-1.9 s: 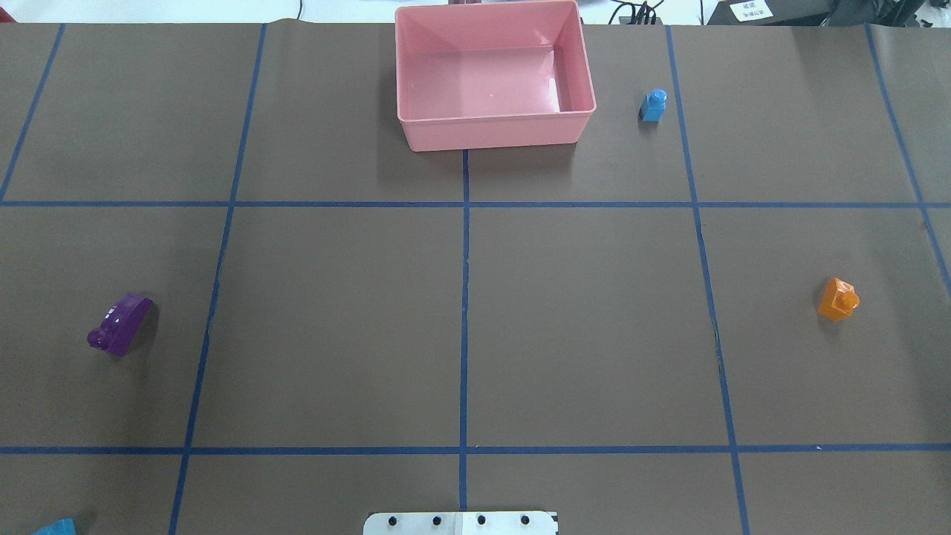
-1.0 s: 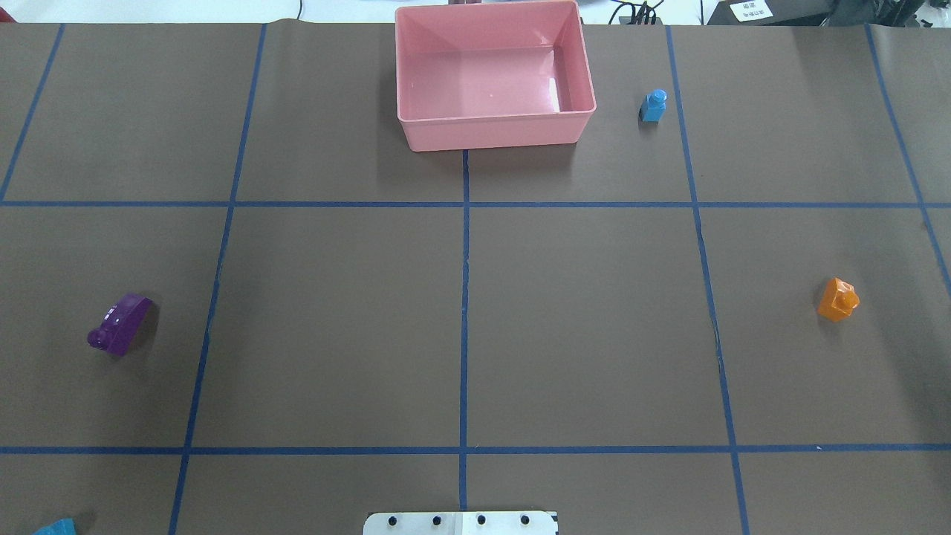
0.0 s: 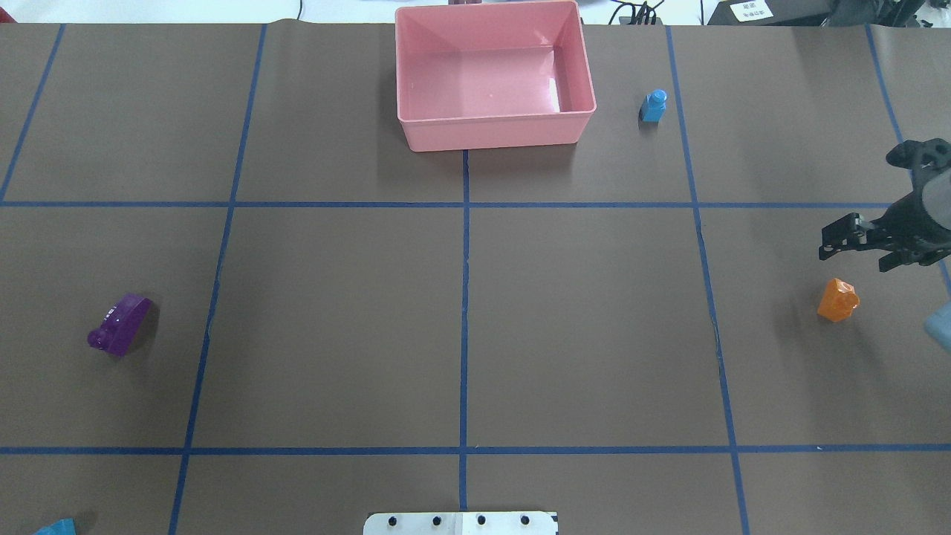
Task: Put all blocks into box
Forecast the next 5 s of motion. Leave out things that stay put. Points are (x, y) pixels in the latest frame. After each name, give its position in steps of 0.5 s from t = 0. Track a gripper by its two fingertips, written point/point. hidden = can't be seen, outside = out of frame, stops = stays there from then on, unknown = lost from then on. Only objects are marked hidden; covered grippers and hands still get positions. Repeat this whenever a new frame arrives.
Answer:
orange block: (838, 300) (838, 300) (838, 301) (838, 298) (811, 241) (773, 162) (735, 83) (675, 50) (614, 24) (553, 22) (518, 92)
purple block: (120, 324) (120, 324) (120, 324) (120, 324) (120, 324) (120, 324) (120, 324) (120, 324) (115, 328) (103, 343) (142, 234)
robot's left gripper: outside outside outside outside outside (19, 233)/(75, 240) (77, 289)/(130, 301) (99, 310)/(147, 321) (110, 327)/(133, 333) (103, 344)/(122, 348) (138, 246)/(157, 247)
robot's right gripper: (828, 254)/(884, 265) (803, 282)/(859, 292) (812, 293)/(865, 303) (821, 298)/(842, 302) (822, 258)/(843, 263) (784, 171)/(805, 175) (714, 77)/(736, 83) (654, 34)/(677, 40) (597, 24)/(620, 28) (539, 19)/(559, 21) (497, 35)/(541, 37)

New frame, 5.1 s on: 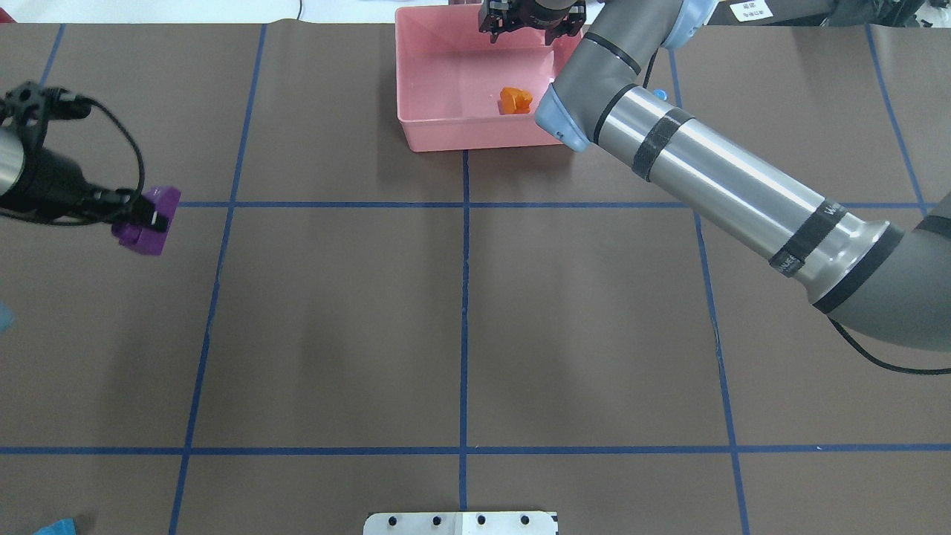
purple block: (147, 220) (266, 94) (368, 11) (413, 8) (432, 25) (440, 50) (442, 82) (443, 92) stops
small blue block: (652, 107) (652, 107) (652, 107) (652, 107) (652, 107) (653, 107) (649, 67) (611, 47) (560, 40) (526, 48) (519, 61)
robot's left gripper: (149, 226)/(168, 227) (267, 80)/(290, 75) outside outside (425, 18)/(445, 12) (427, 22)/(448, 15) (412, 13)/outside (343, 14)/outside (164, 137)/(230, 139) (29, 256)/(96, 275) outside/(51, 380)
robot's right gripper: (497, 37)/(545, 39) (560, 47)/(615, 42) (665, 75)/(716, 59) (656, 96)/(704, 82) (632, 113)/(678, 100) (643, 119)/(669, 112) (646, 81)/(664, 77) (594, 33)/(613, 32) (542, 37)/(562, 37) (516, 46)/(538, 47) (502, 35)/(553, 38)

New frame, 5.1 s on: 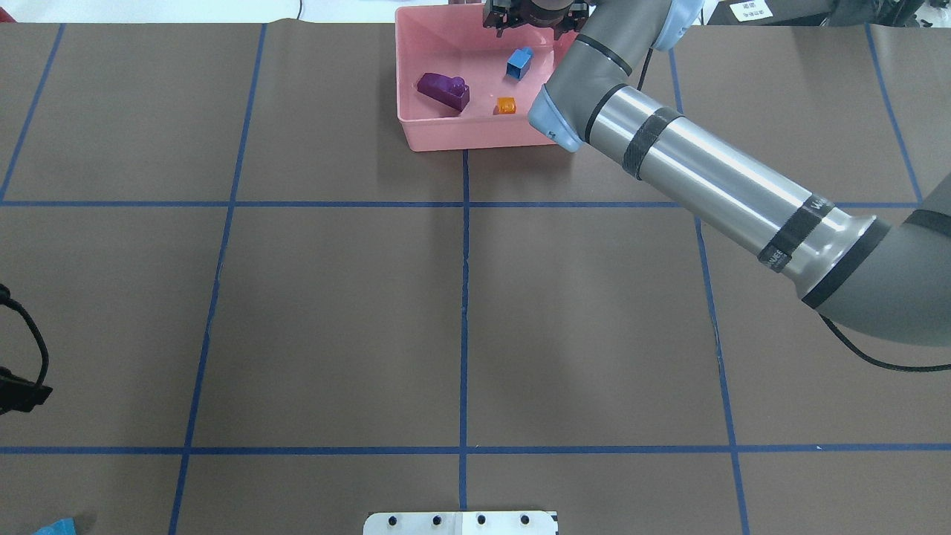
long blue block: (56, 529) (56, 529) (56, 529) (56, 529) (56, 529) (56, 529) (49, 526) (26, 522) (45, 480) (94, 415) (191, 290)
robot's left gripper: outside/(49, 392) outside/(27, 477) outside/(48, 527) outside outside outside outside outside outside (71, 448)/(90, 451) (189, 278)/(208, 275)
robot's right gripper: (502, 33)/(554, 35) (528, 25)/(585, 27) (618, 76)/(679, 68) (709, 117)/(772, 102) (750, 122)/(813, 106) (763, 121)/(826, 105) (809, 134)/(871, 115) (932, 167)/outside outside outside outside

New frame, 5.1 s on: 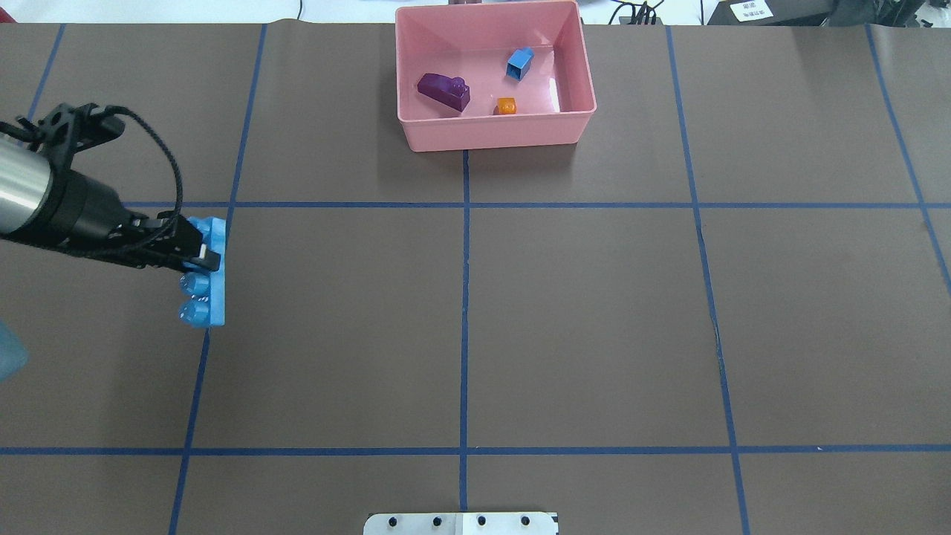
long blue block: (205, 272) (272, 185) (340, 130) (409, 79) (457, 65) (500, 56) (485, 98) (467, 101) stops
green block: hidden hidden hidden hidden hidden hidden hidden hidden hidden (703, 42) (592, 32)
robot's left gripper: (203, 263)/(222, 259) (268, 176)/(288, 169) (329, 117)/(350, 109) (397, 62)/(417, 53) (460, 48)/(480, 38) (484, 36)/(503, 25) (469, 44)/(513, 20) (454, 58)/(505, 31) (348, 69)/(402, 49) (191, 96)/(251, 90) (104, 118)/(165, 121)
robot's right gripper: outside outside outside outside outside outside outside outside (894, 76)/(917, 77) (677, 29)/(699, 31) (569, 17)/(590, 18)

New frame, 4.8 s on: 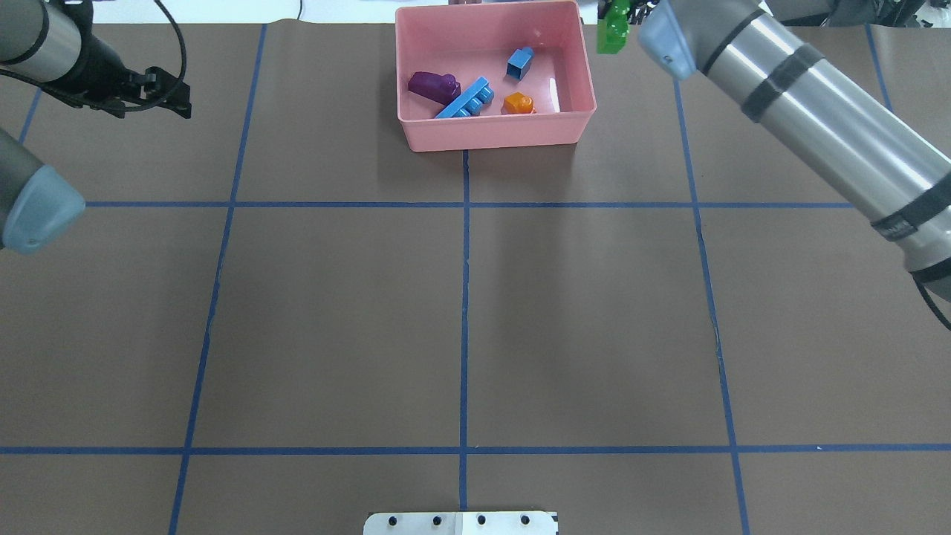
green block: (614, 25) (562, 40) (551, 72) (545, 97) stops
robot's left gripper: (129, 111)/(189, 112) (92, 120)/(153, 123) (42, 129)/(104, 138) outside/(12, 140) outside outside outside outside outside outside outside
robot's right gripper: (604, 16)/(625, 17) (549, 30)/(570, 30) (558, 16)/(609, 13) (676, 11)/(732, 2) (846, 81)/(904, 63) (926, 178)/outside outside outside outside outside outside

